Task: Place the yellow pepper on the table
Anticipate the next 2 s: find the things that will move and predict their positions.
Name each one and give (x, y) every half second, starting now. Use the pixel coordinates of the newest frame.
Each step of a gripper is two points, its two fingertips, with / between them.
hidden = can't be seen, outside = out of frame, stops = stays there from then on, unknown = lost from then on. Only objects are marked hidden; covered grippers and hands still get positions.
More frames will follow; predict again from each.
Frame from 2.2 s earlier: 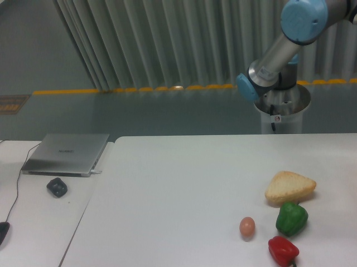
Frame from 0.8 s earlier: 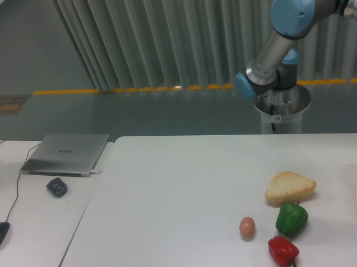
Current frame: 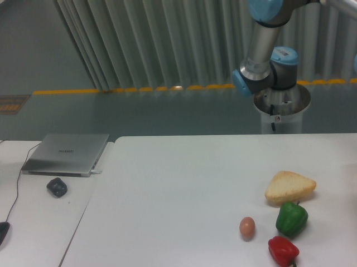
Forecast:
yellow bell pepper: hidden (348, 207) (343, 218) (343, 239) (343, 239)
gripper: outside outside/(345, 198) (356, 221)/(342, 209) outside/(334, 201) outside/(339, 200)

